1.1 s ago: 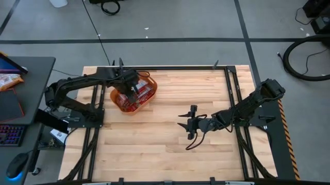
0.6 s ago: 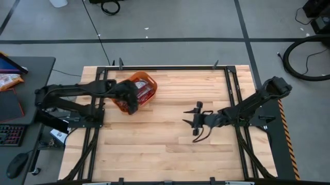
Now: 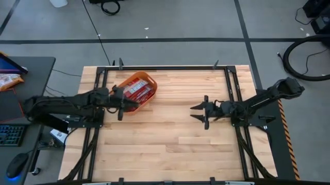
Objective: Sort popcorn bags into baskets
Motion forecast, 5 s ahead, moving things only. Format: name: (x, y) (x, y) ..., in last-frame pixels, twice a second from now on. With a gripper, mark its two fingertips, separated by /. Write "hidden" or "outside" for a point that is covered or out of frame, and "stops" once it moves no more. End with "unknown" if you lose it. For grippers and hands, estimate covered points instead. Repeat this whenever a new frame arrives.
robot's left gripper: (138, 103)/(138, 105) (132, 103)/(132, 103) (132, 104)/(132, 104) (131, 101)/(132, 101) (130, 98)/(131, 98) stops
robot's right gripper: (190, 116)/(190, 109) (197, 107)/(197, 102) (199, 101)/(200, 95) (200, 94)/(202, 90) stops

